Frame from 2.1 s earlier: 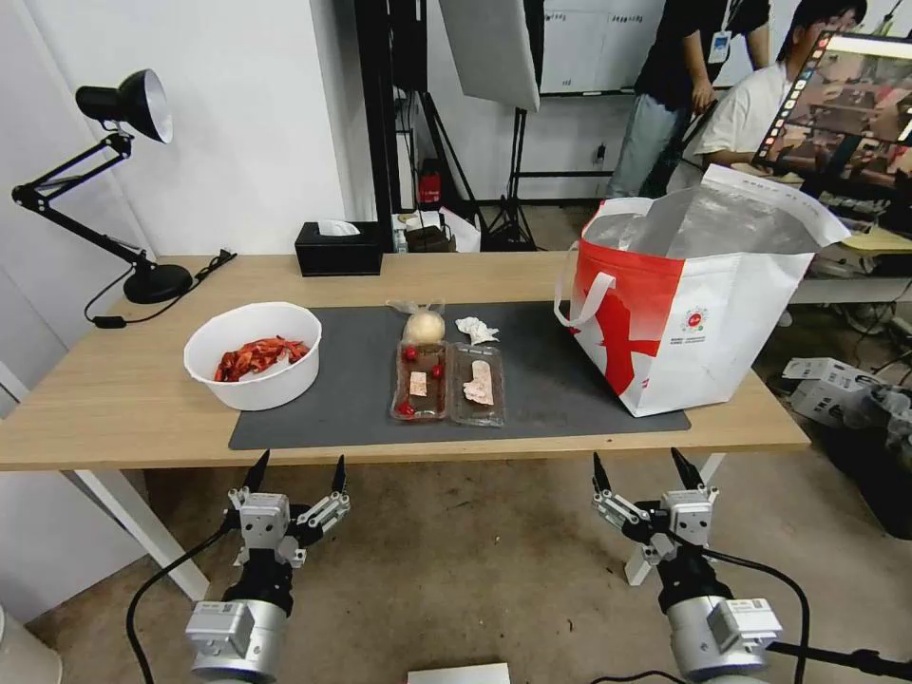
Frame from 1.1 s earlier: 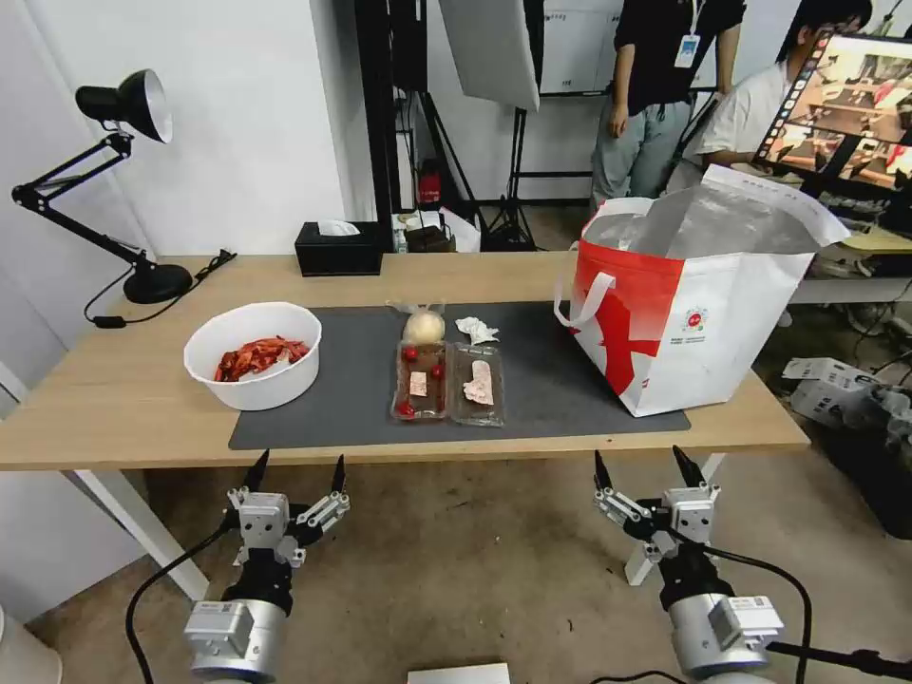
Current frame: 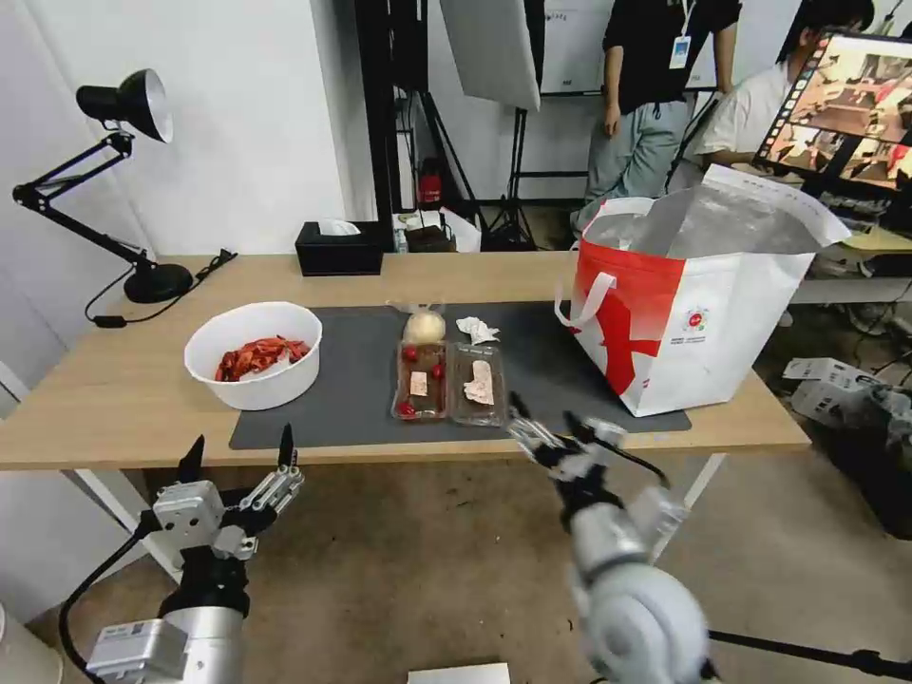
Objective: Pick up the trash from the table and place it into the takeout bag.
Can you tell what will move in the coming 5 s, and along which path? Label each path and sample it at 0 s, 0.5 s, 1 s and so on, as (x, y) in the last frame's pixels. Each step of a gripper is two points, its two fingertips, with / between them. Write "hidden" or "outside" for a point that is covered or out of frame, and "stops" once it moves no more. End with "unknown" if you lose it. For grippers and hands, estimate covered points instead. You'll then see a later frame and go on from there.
clear plastic clamshell box: (447, 383) (447, 383) (447, 383) (447, 383) (438, 374) (420, 373) stops
robot's left gripper: (198, 443)/(288, 428) (195, 453)/(286, 439) (190, 451)/(282, 437) (187, 452)/(279, 437) (185, 452)/(278, 437) (180, 444)/(274, 429) (235, 432)/(316, 425) (330, 422)/(388, 415) (360, 399)/(413, 391) (388, 391)/(437, 381) (396, 390)/(444, 380)
robot's right gripper: (558, 412)/(506, 391) (459, 431)/(430, 386) (466, 430)/(449, 378) (473, 425)/(459, 373) (472, 402)/(437, 366) (437, 374)/(378, 382) (457, 323)/(429, 337) (427, 344)/(425, 346) (424, 357)/(424, 357) stops

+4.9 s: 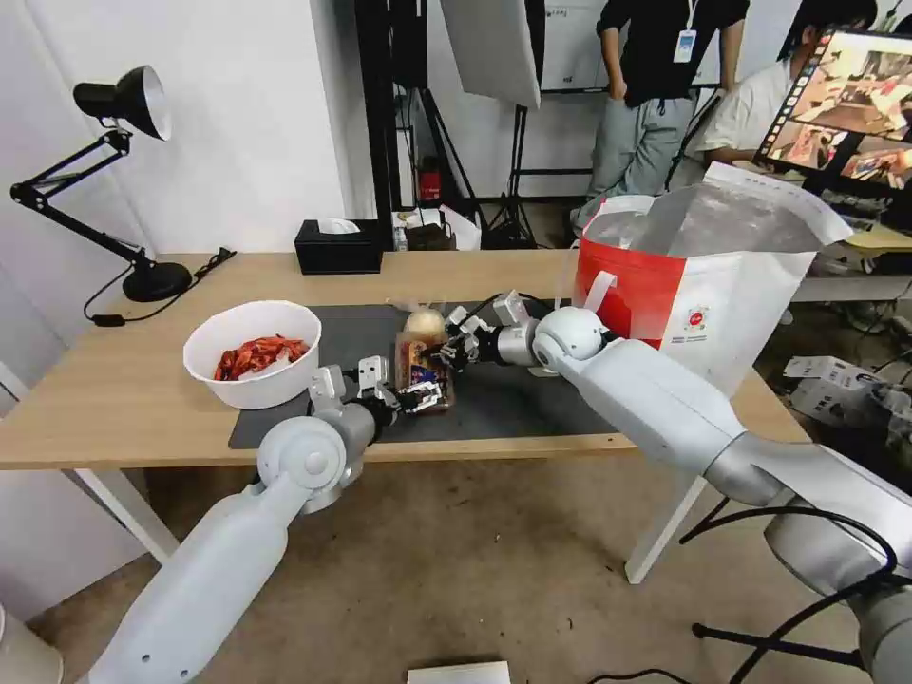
clear plastic clamshell box: (423, 373) (423, 372) (425, 372) (414, 368) (430, 331) (465, 283) (554, 221) (638, 161) hidden hidden hidden
robot's left gripper: (397, 389)/(445, 378) (398, 393)/(437, 385) (405, 390)/(418, 387) (401, 386)/(401, 386) (402, 366)/(403, 366) (448, 297)/(449, 297) (546, 233)/(547, 233) (639, 178)/(639, 178) (659, 206)/(669, 210) (577, 176)/(630, 177) (372, 257)/(437, 254)
robot's right gripper: (424, 354)/(424, 354) (420, 352)/(419, 352) (412, 350)/(412, 350) (427, 345)/(427, 345) (518, 360)/(497, 379) (595, 394)/(542, 433) (643, 434)/(578, 468) (645, 441)/(577, 473) (654, 433)/(584, 463) (652, 419)/(582, 447) (650, 411)/(582, 433)

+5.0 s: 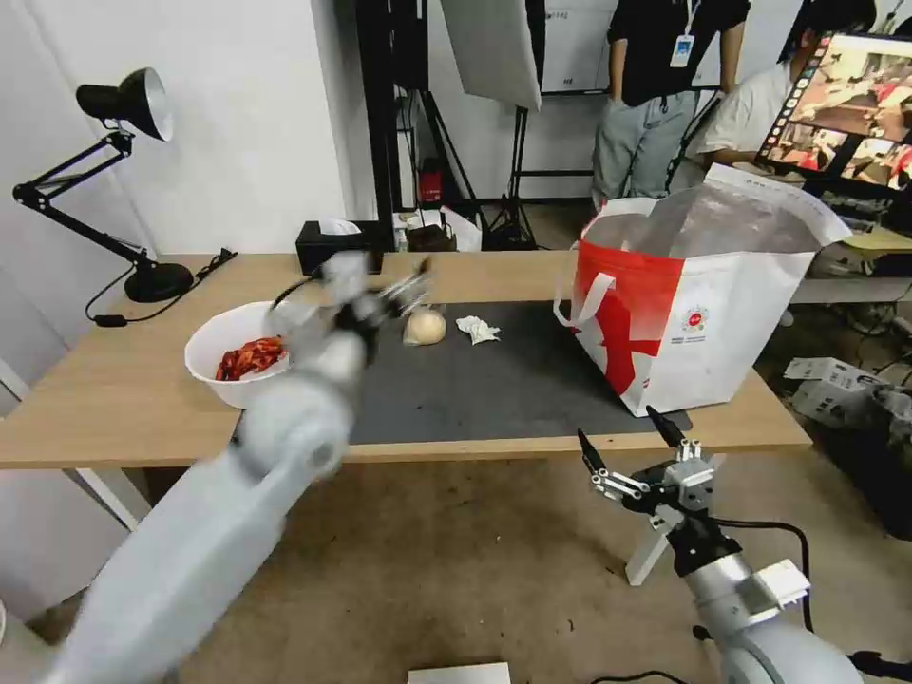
crumpled white tissue: (477, 331) (477, 331) (477, 331) (477, 331) (477, 331) (477, 330) (476, 327) (475, 249) (475, 171) hidden hidden
robot's left gripper: (372, 257)/(437, 254) (229, 378)/(308, 378) (233, 445)/(311, 438) (242, 438)/(320, 432) (229, 444)/(308, 433) (231, 456)/(310, 444) (234, 453)/(313, 440) (233, 448)/(312, 435) (245, 446)/(323, 434) (256, 441)/(334, 430) (264, 444)/(342, 432)
robot's right gripper: (650, 411)/(582, 433) (664, 415)/(594, 428) (690, 420)/(616, 424) (611, 352)/(551, 358) (531, 309)/(481, 315) (499, 320)/(455, 323) (491, 328)/(469, 329) (476, 312)/(476, 312) (503, 145)/(502, 145) (679, 178)/(679, 178) (700, 221)/(669, 216)

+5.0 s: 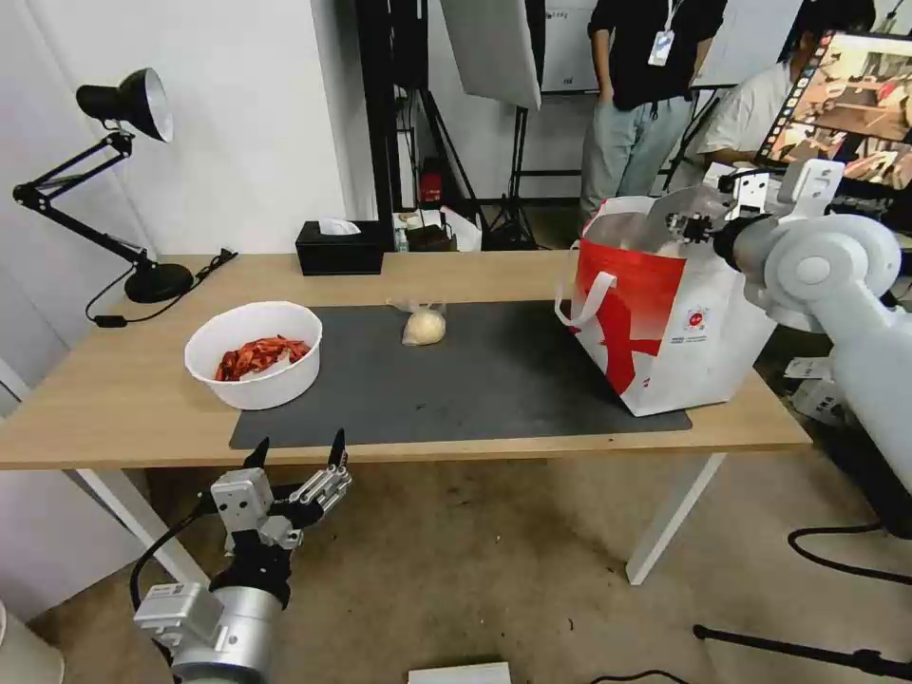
plastic-wrapped bun: (423, 325) (423, 325) (423, 325) (423, 325) (423, 325) (423, 325) (423, 325) (423, 320) (423, 296) (422, 273) (460, 232)
robot's left gripper: (264, 444)/(342, 432) (257, 439)/(336, 428) (240, 479)/(326, 473) (231, 524)/(318, 513) (226, 523)/(313, 511) (214, 529)/(303, 516) (192, 537)/(283, 518) (181, 542)/(273, 519) (175, 532)/(268, 507) (173, 526)/(267, 501) (183, 513)/(275, 491)
robot's right gripper: (700, 221)/(669, 216) (696, 204)/(628, 206) (693, 353)/(616, 367) (708, 466)/(625, 476) (698, 471)/(616, 478) (624, 391)/(559, 398) (518, 314)/(469, 321) (453, 301)/(410, 307) (441, 313)/(413, 316) (428, 316)/(424, 316) (444, 215)/(441, 215)

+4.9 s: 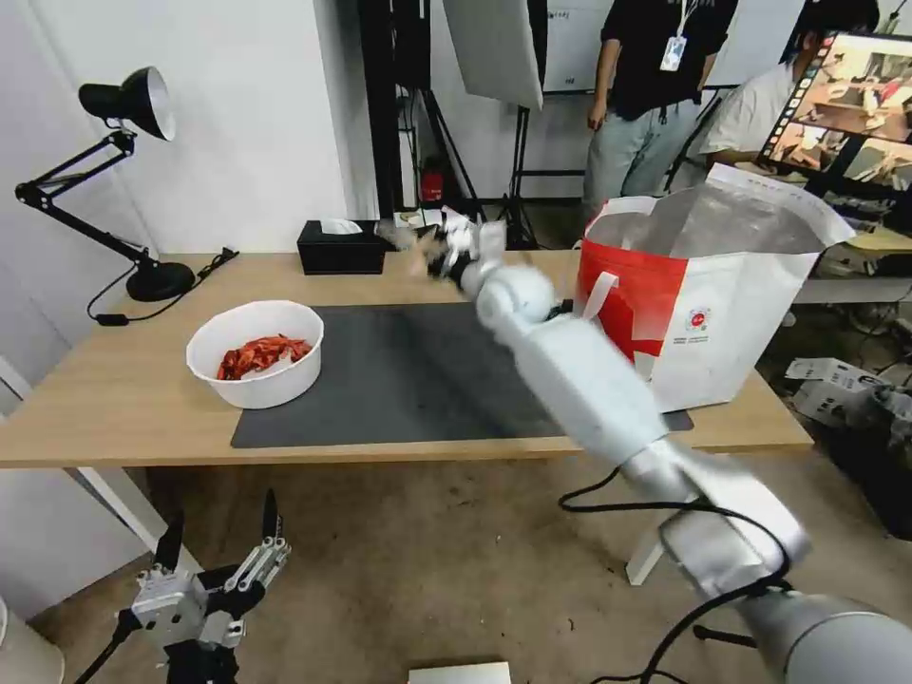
plastic-wrapped bun: (422, 254) (613, 147) (690, 228) hidden hidden hidden hidden hidden hidden hidden hidden
robot's left gripper: (178, 516)/(272, 493) (204, 504)/(294, 485) (211, 497)/(298, 479) (207, 494)/(296, 476) (205, 489)/(295, 471) (207, 486)/(296, 468) (216, 485)/(305, 471) (220, 482)/(307, 469) (192, 392)/(268, 380) (171, 333)/(237, 327) (173, 336)/(233, 332)
robot's right gripper: (432, 240)/(429, 240) (618, 136)/(616, 136) (706, 213)/(698, 213) (724, 217)/(680, 215) (742, 198)/(672, 196) (728, 260)/(648, 266) (738, 418)/(654, 426) (744, 436)/(660, 439) (689, 425)/(612, 435) (676, 425)/(601, 434) (676, 427)/(601, 435)

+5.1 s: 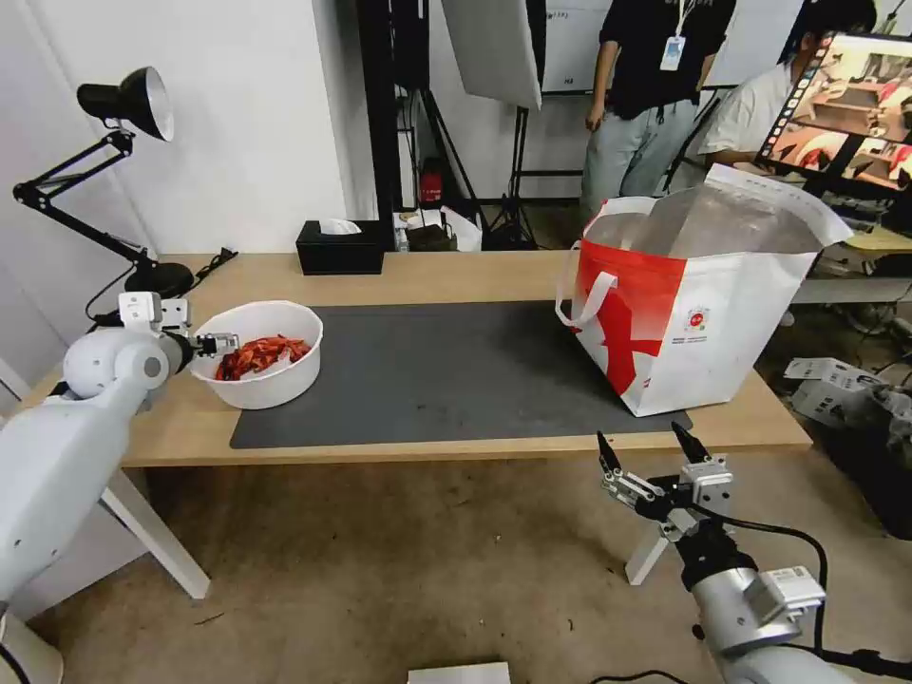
white bowl of crayfish shells: (254, 355) (249, 351) (262, 353) (295, 336) (381, 286) (502, 231) (610, 186) (671, 167) (669, 192) (660, 215) (656, 219)
robot's left gripper: (176, 338)/(235, 335) (189, 346)/(226, 343) (213, 338)/(218, 338) (237, 322)/(237, 322) (314, 261)/(314, 261) (440, 202)/(441, 202) (545, 152)/(546, 151) (594, 136)/(594, 136) (620, 141)/(620, 141) (601, 163)/(635, 163) (588, 162)/(658, 162)
robot's right gripper: (676, 427)/(601, 435) (670, 429)/(597, 436) (668, 431)/(595, 438) (673, 434)/(600, 439) (676, 435)/(603, 439) (682, 435)/(607, 438) (686, 437)/(611, 438) (696, 439)/(619, 438) (696, 442)/(620, 439) (693, 445)/(618, 440) (689, 443)/(614, 438)

